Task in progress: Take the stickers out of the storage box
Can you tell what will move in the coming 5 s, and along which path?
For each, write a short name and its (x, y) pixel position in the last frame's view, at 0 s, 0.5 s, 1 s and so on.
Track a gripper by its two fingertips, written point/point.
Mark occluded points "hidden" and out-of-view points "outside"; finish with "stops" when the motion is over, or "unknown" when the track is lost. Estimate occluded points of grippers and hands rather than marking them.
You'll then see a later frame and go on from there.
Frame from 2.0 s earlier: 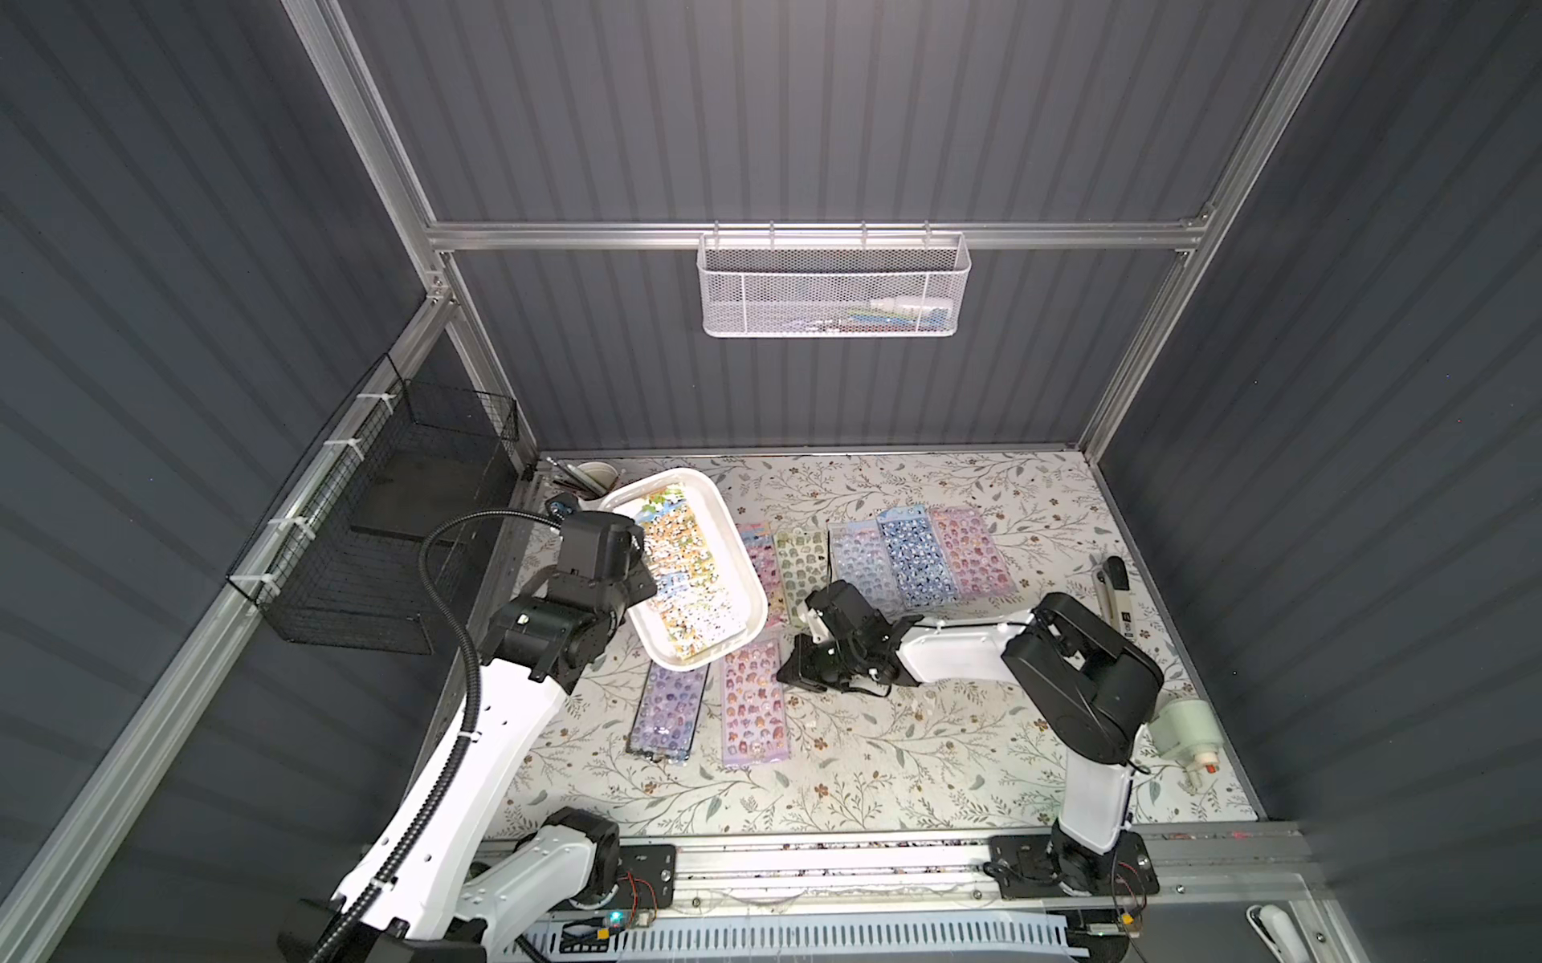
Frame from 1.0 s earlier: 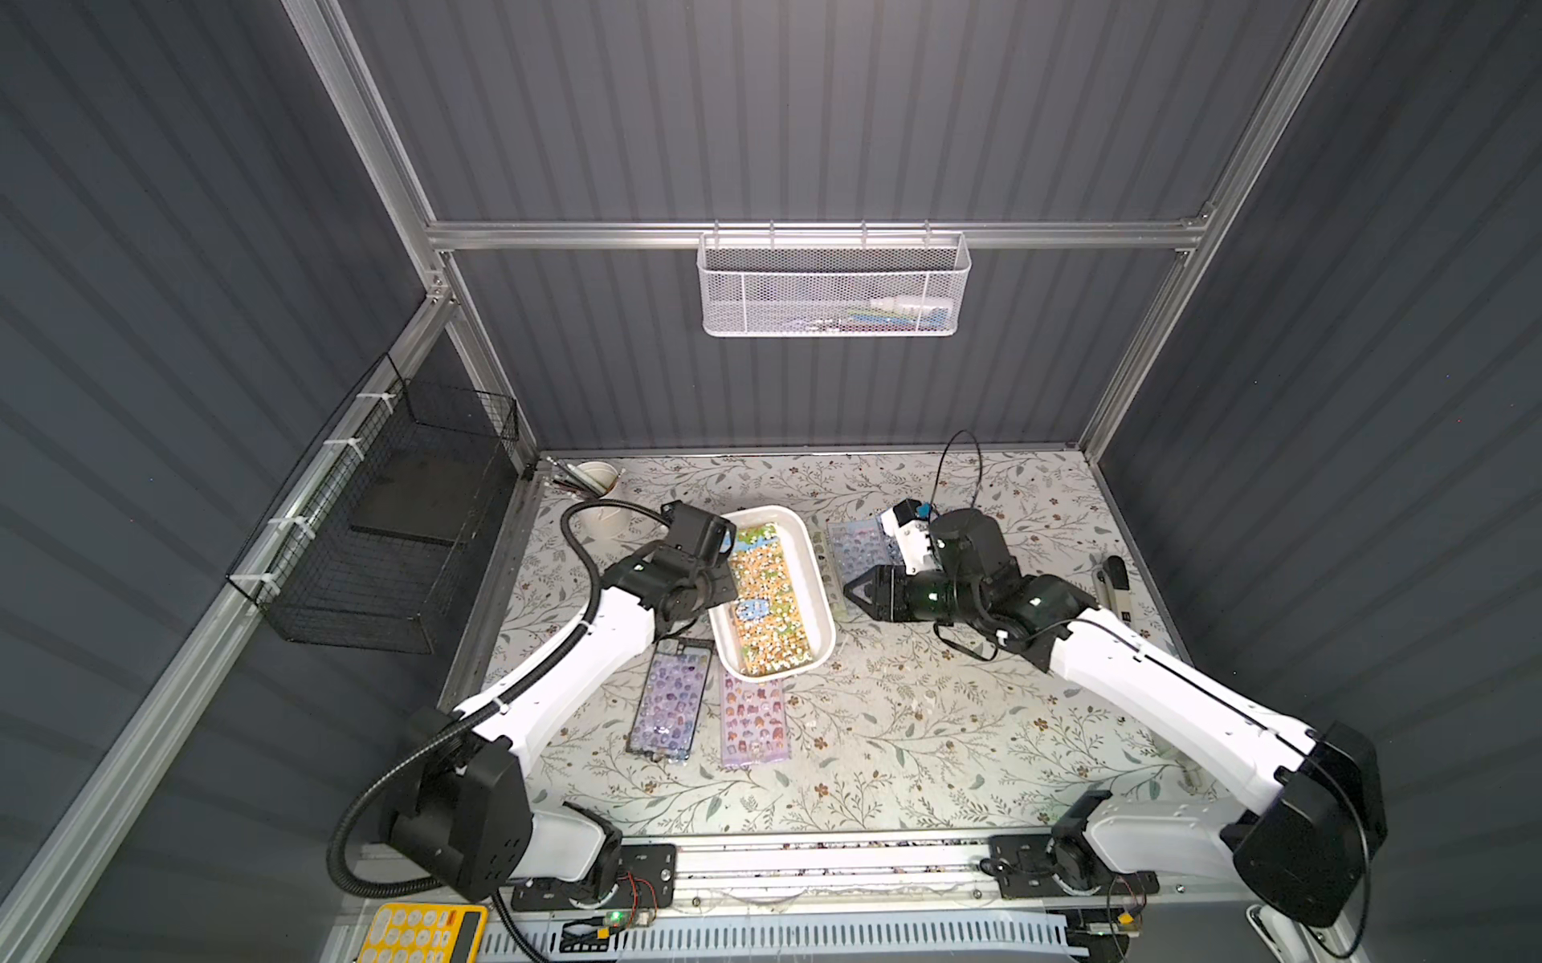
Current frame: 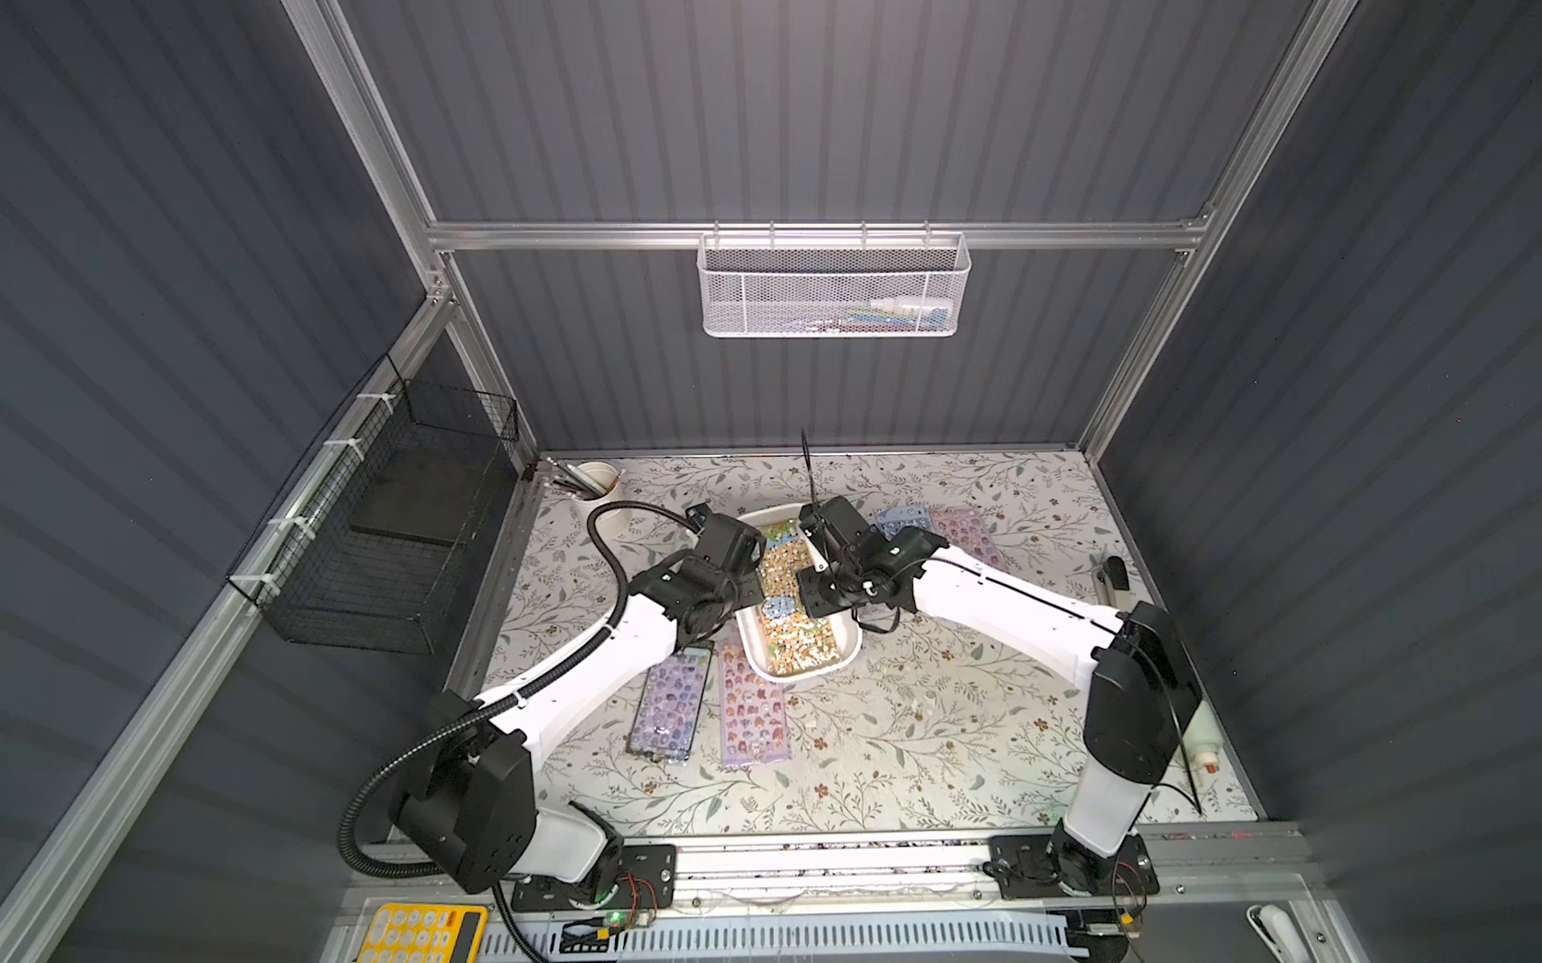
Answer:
white storage box: (793, 595) (789, 595) (785, 595) (784, 595) (785, 595) (784, 595) (764, 584) (728, 578) (682, 563) (684, 571) (703, 574)
orange sticker sheet with blue label: (790, 599) (783, 599) (776, 599) (772, 600) (772, 600) (780, 589) (823, 579) (891, 612) (889, 672) (867, 696) (838, 692)
yellow-green sticker sheet: hidden hidden hidden hidden hidden (776, 599) (759, 589) (723, 583) (677, 571) (679, 575) (698, 579)
robot's left gripper: (736, 581)/(738, 581) (731, 578)/(733, 577) (728, 578)/(730, 577) (726, 579)/(729, 578) (727, 581)/(729, 580) (725, 580)/(727, 579) (694, 573)/(696, 572) (664, 570)/(666, 569) (618, 561)/(620, 559) (622, 567)/(624, 566) (644, 568)/(646, 567)
robot's right gripper: (802, 592)/(813, 589) (785, 590)/(810, 582) (780, 590)/(798, 585) (782, 596)/(791, 593) (786, 593)/(788, 593) (799, 581)/(800, 581) (855, 569)/(856, 569) (922, 613)/(923, 613) (916, 666)/(916, 666) (891, 684)/(891, 684) (854, 685)/(854, 685)

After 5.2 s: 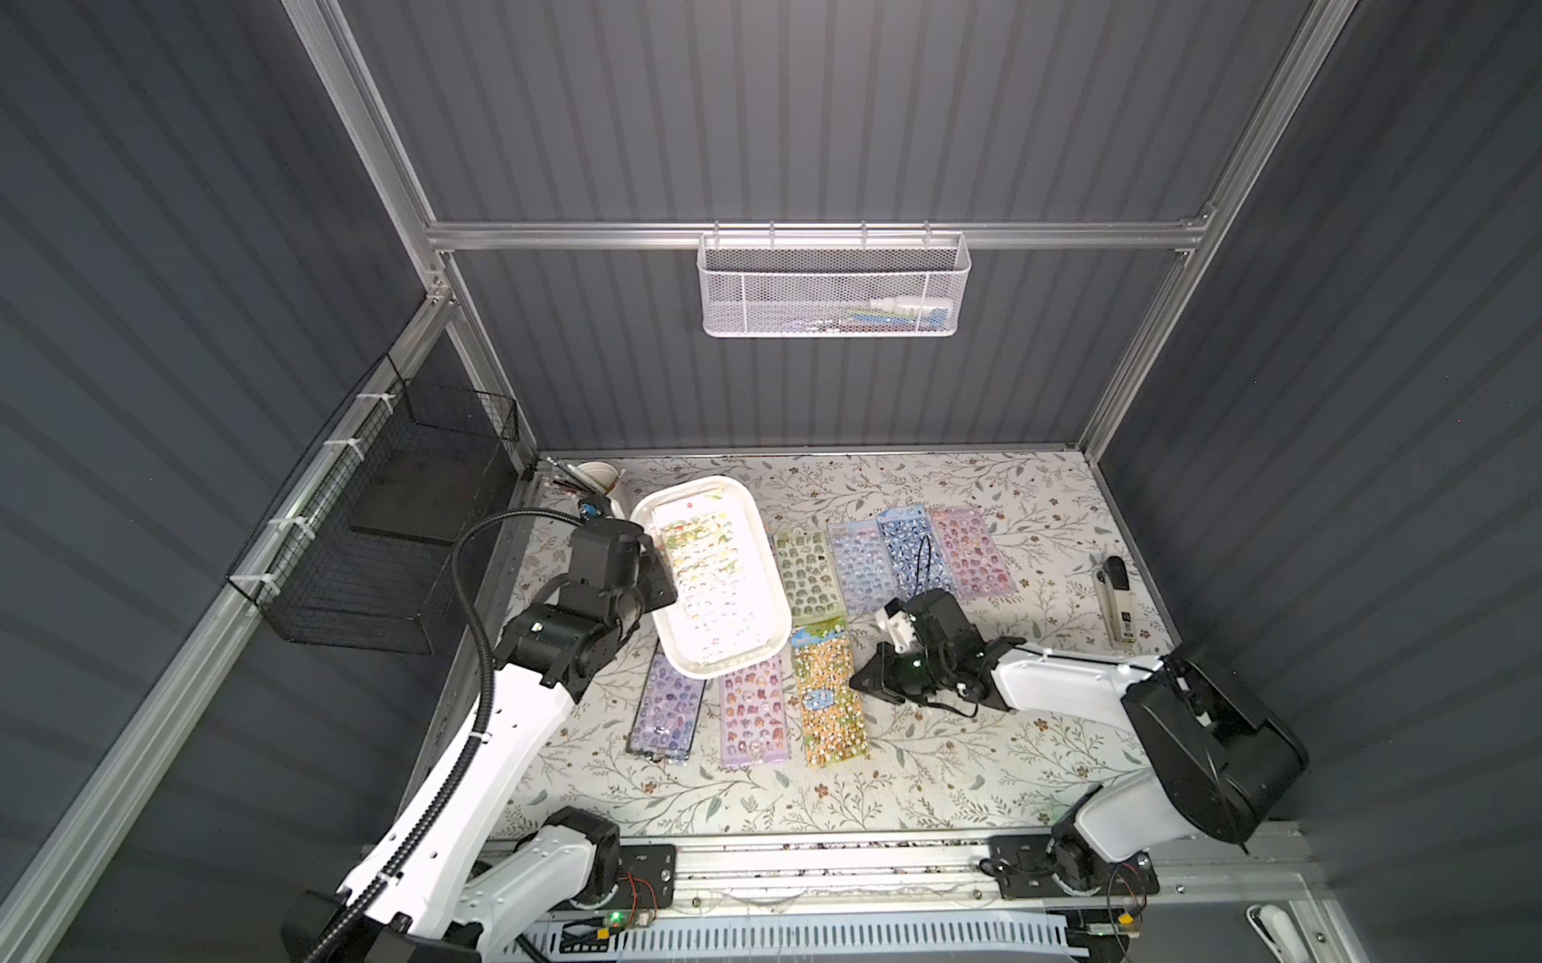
white storage box: (711, 575) (717, 574) (724, 573) (747, 581) (775, 587) (808, 577) (843, 573) (855, 575) (849, 575) (843, 574) (836, 573)
yellow-green sticker sheet: (706, 580) (713, 580) (719, 580) (742, 589) (771, 595) (806, 584) (840, 578) (851, 580) (845, 579) stops
robot's left gripper: (650, 567)/(652, 566) (655, 566)/(657, 565) (663, 564)/(665, 563) (676, 568)/(678, 567) (721, 577)/(724, 576) (758, 562)/(761, 562) (793, 559)/(795, 559) (798, 560)/(800, 560) (786, 568)/(788, 568) stops
robot's right gripper: (851, 680)/(851, 680) (842, 674)/(845, 675) (845, 686)/(847, 686) (843, 678)/(855, 681) (896, 628)/(909, 631) (913, 607)/(926, 609) (911, 580)/(923, 581) (885, 577)/(896, 577) (861, 573)/(864, 573) (855, 575)/(859, 574) (851, 565)/(860, 564)

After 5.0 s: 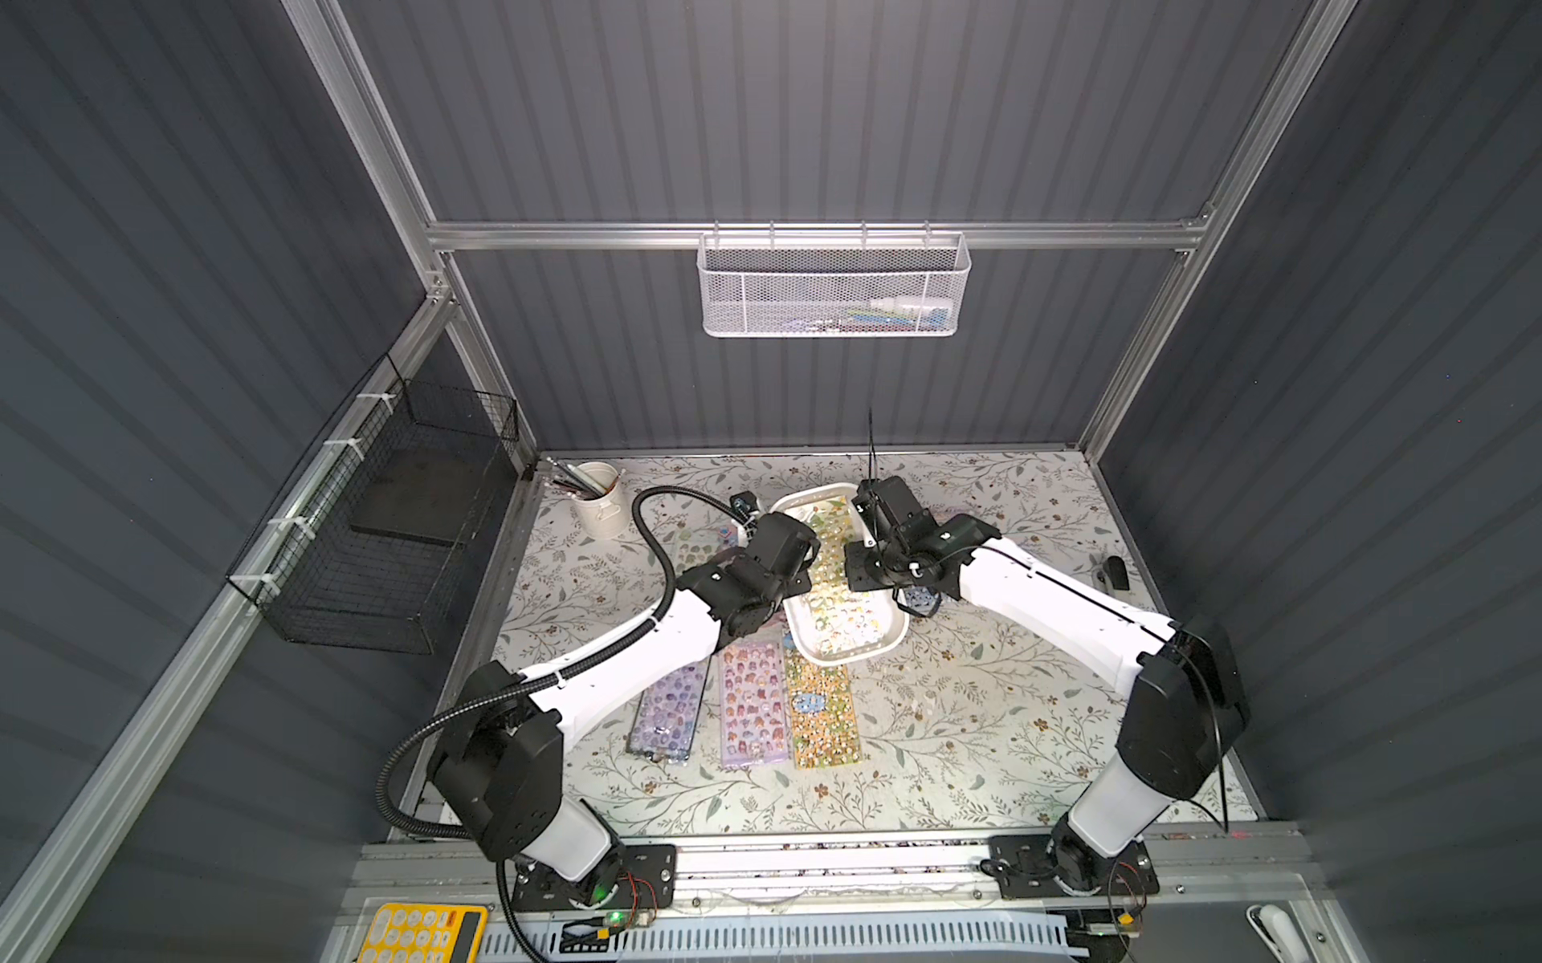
white storage box: (836, 573) (834, 575) (832, 575) (834, 576) (834, 578) (832, 579) (822, 583) (754, 561) (746, 568) (739, 575) (738, 580)
yellow-green sticker sheet: (834, 578) (829, 579) (821, 579) (814, 581) (819, 583) (833, 582) (865, 568) (903, 614) (895, 638) (886, 662) (880, 682)
red and blue sticker sheet: hidden hidden (835, 575) (836, 577) (836, 580) (833, 581) (819, 585) (752, 566) (744, 572) (736, 578) (735, 582)
robot's left gripper: (781, 563)/(783, 562) (779, 563)/(781, 562) (776, 563)/(778, 563) (776, 564)/(778, 563) (776, 567)/(779, 566) (776, 567)/(778, 567) (767, 570)/(769, 570) (696, 558)/(698, 557) (666, 563)/(668, 562) stops
robot's right gripper: (851, 564)/(860, 564) (833, 567)/(853, 565) (830, 568)/(841, 567) (832, 576)/(837, 575) (827, 572)/(832, 572) (842, 574)/(843, 574) (884, 563)/(885, 563) (924, 607)/(925, 607) (910, 668)/(911, 668) stops

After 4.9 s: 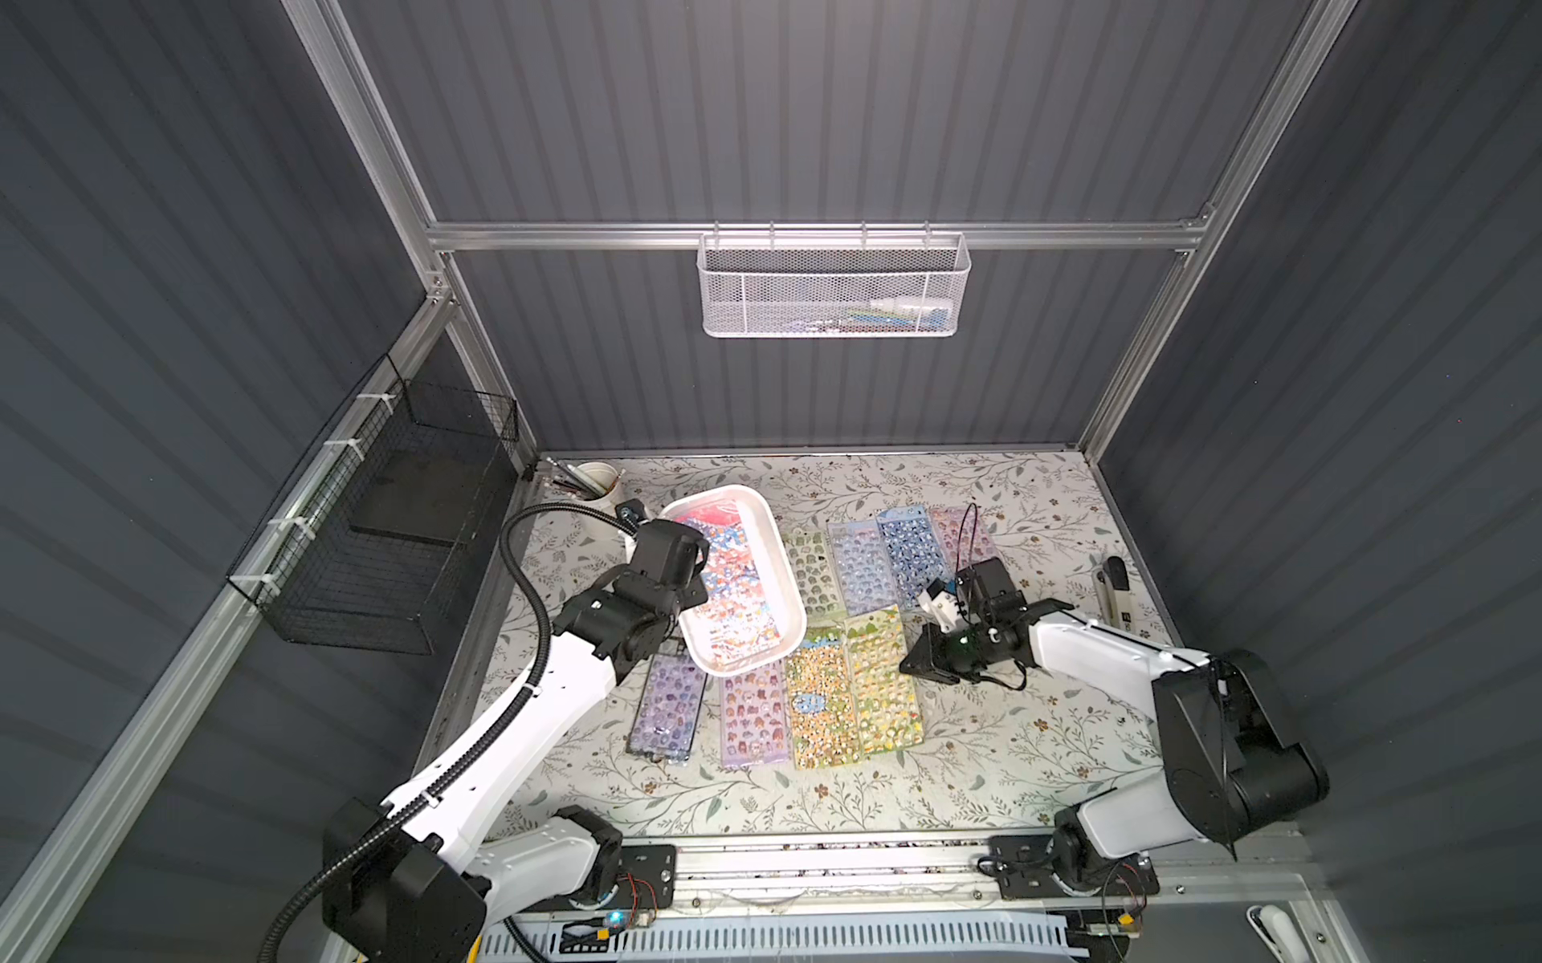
white storage box: (732, 580) (758, 578) (784, 575) (810, 573) (824, 570) (839, 566) (851, 564) (852, 569) (855, 573) (863, 573) (872, 573)
red and blue sticker sheet: (730, 583) (755, 581) (780, 579) (805, 578) (820, 574) (836, 571) (849, 569) (851, 574) (855, 578) (863, 578) (872, 578)
robot's left gripper: (670, 572)/(673, 571) (670, 572)/(673, 571) (704, 565)/(706, 565) (754, 556)/(756, 555) (789, 541)/(791, 540) (795, 544)/(797, 544) (800, 545)/(803, 545) (803, 542)/(805, 542) (796, 533)/(826, 532) (856, 549)/(875, 552) (868, 561)/(870, 561)
robot's right gripper: (901, 664)/(905, 665) (901, 660)/(920, 665) (902, 598)/(928, 601) (879, 572)/(902, 573) (882, 570)/(903, 570) (886, 543)/(899, 543) (891, 526)/(898, 527) (895, 525)/(898, 525) (898, 540)/(901, 540) (920, 535)/(923, 535) (928, 535)/(931, 535)

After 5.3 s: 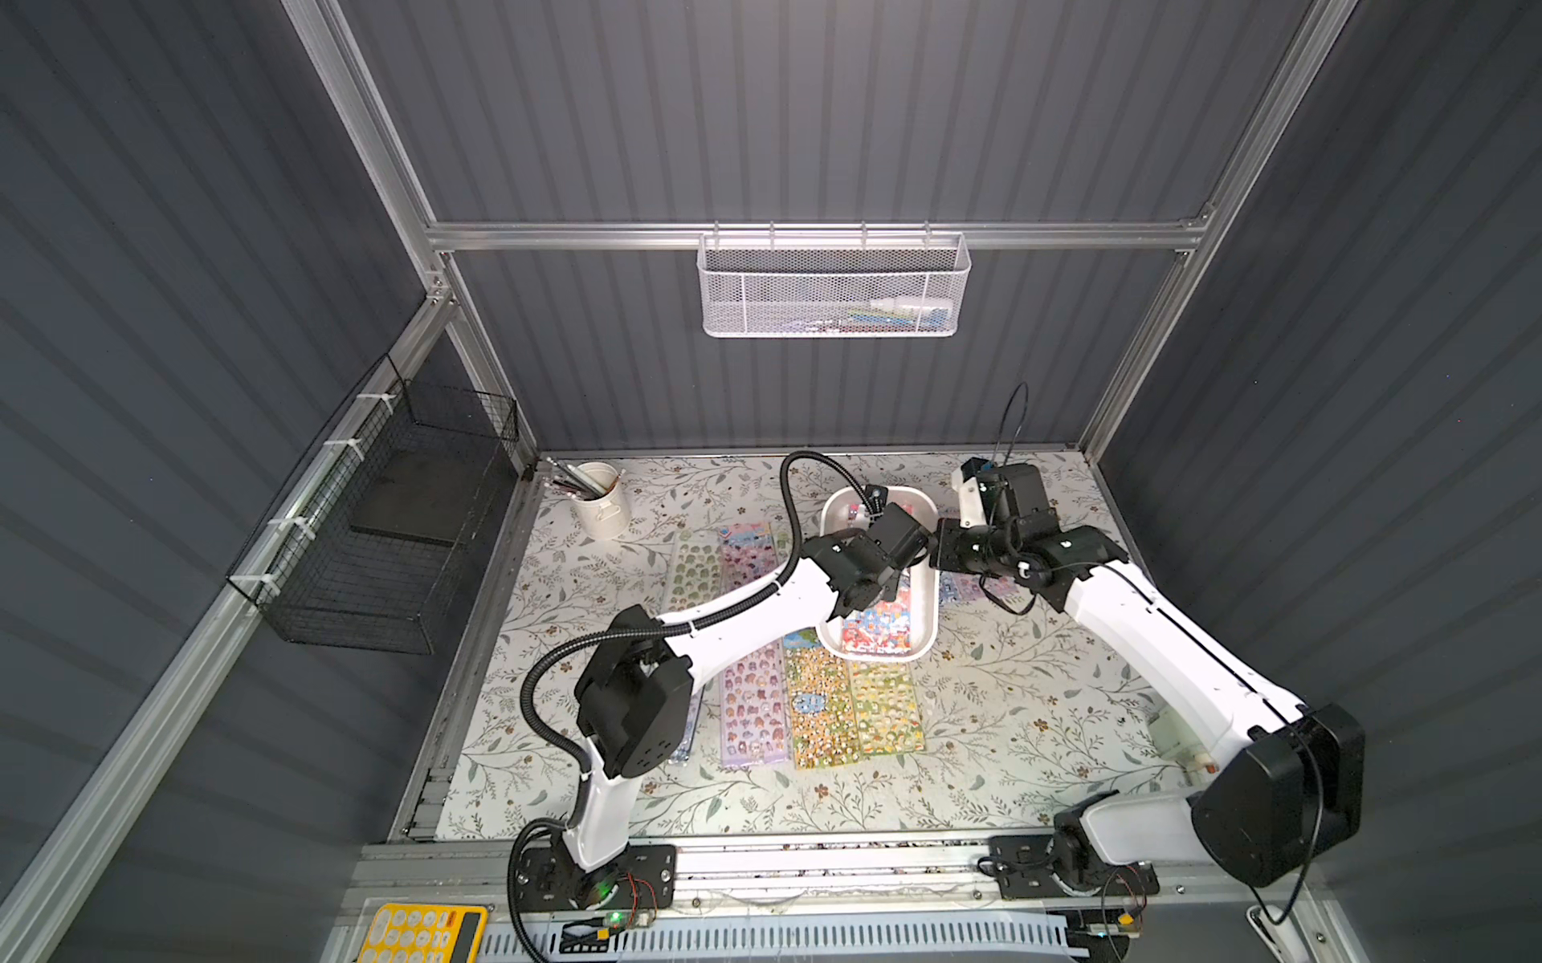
white storage box: (877, 573) (886, 575) (888, 577) (884, 580) (879, 575) (877, 578) (877, 577) (877, 576) (888, 567) (916, 547) (930, 527)
red and blue sticker sheet: (877, 578) (888, 580) (894, 582) (896, 585) (899, 583) (896, 583) (889, 572) (881, 560) (841, 550) (752, 539) (821, 591)
pale peach sticker sheet: hidden (872, 585) (874, 587) (870, 590) (865, 585) (863, 587) (863, 587) (864, 586) (875, 577) (899, 559) (911, 539)
robot's left gripper: (859, 561)/(868, 563) (850, 555)/(884, 562) (869, 557)/(902, 563) (867, 559)/(897, 564) (870, 559)/(888, 563) (877, 562)/(887, 565) (880, 561)/(880, 561) (872, 547)/(872, 547) (838, 516)/(838, 517) (731, 519)/(732, 519) (788, 586)/(788, 586)
robot's right gripper: (928, 539)/(930, 540) (937, 542)/(939, 542) (938, 545)/(940, 546) (936, 549)/(938, 549) (930, 544)/(932, 544) (925, 547)/(927, 547) (924, 547)/(926, 547) (923, 547)/(926, 547) (929, 548)/(931, 549) (969, 530)/(971, 531) (988, 509)/(990, 511)

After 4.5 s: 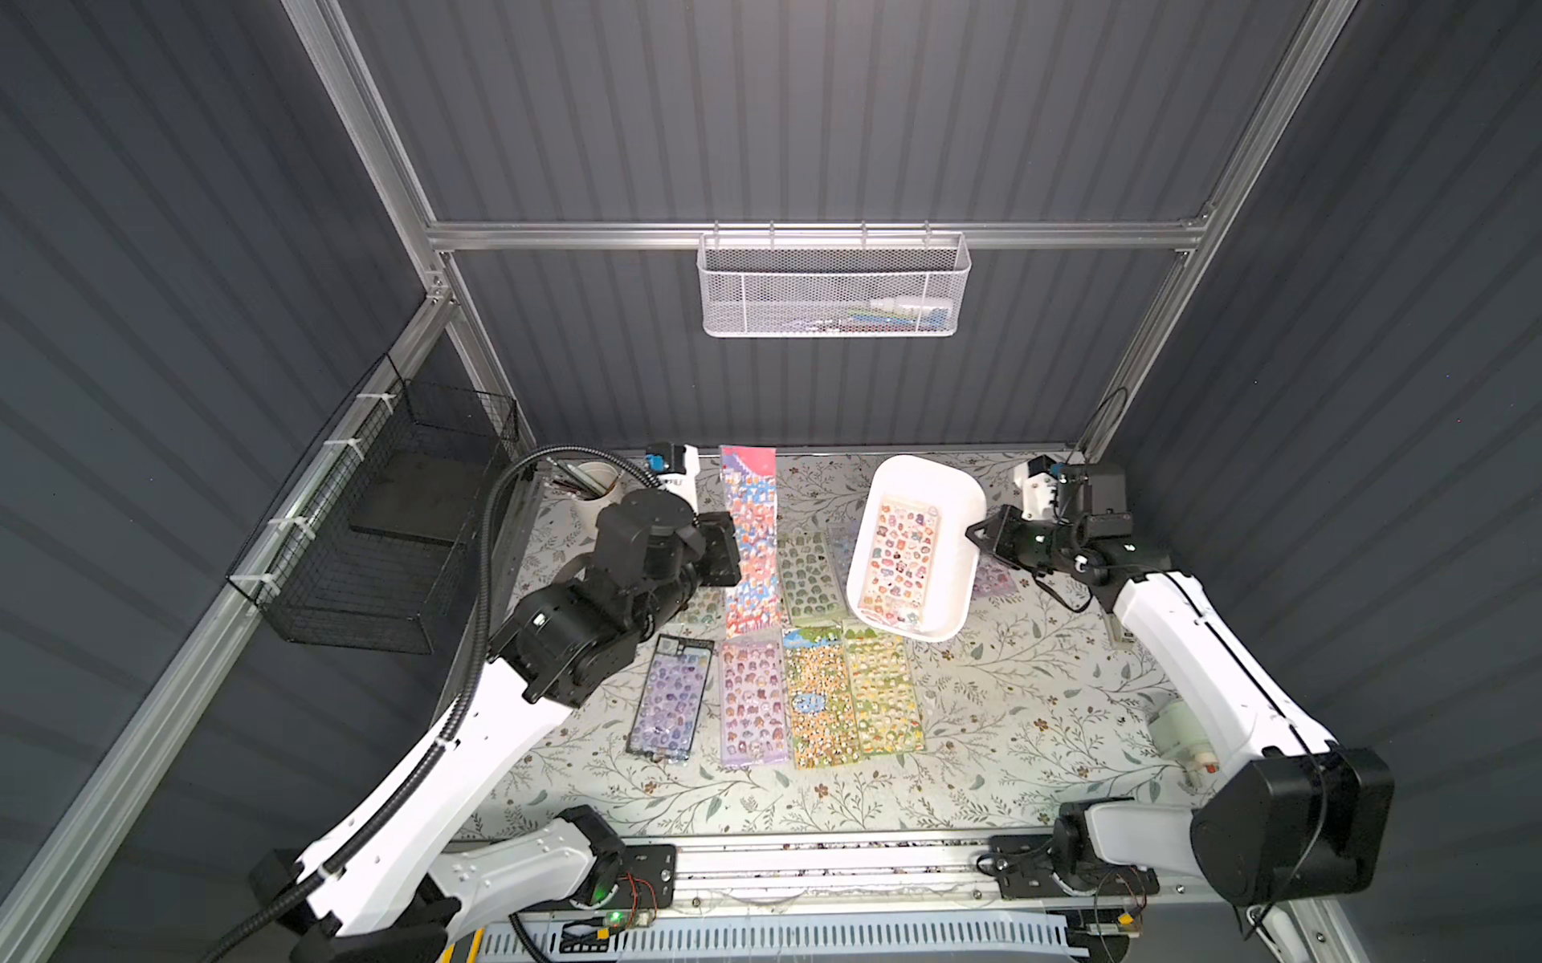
white storage box: (916, 547) (930, 527) (945, 508) (955, 495) (957, 495) (955, 497) (948, 506) (937, 518) (913, 536) (884, 559) (879, 566)
red and blue sticker sheet: (752, 539) (821, 591) (891, 643) (938, 672) (949, 672) stops
pale peach sticker sheet: (899, 559) (911, 539) (923, 520) (931, 507) (932, 507) (932, 509) (928, 518) (920, 531) (900, 551) (875, 573) (872, 580)
robot's left gripper: (731, 519)/(732, 519) (788, 586)/(788, 586) (879, 615)/(879, 615) (915, 648)/(915, 648) (923, 651)/(923, 651) (916, 658)/(925, 653) (929, 630)/(943, 627) (871, 652)/(888, 655) (826, 584)/(850, 588) (823, 574)/(853, 580) (822, 566)/(832, 568)
robot's right gripper: (969, 530)/(971, 531) (988, 509)/(990, 511) (1000, 490)/(1002, 492) (1013, 487)/(1015, 488) (1014, 487)/(1016, 488) (1014, 489)/(1015, 490) (1012, 492)/(1013, 493) (1006, 503)/(1008, 504) (966, 521)/(969, 522) (932, 536)/(934, 537) (927, 540)/(929, 541)

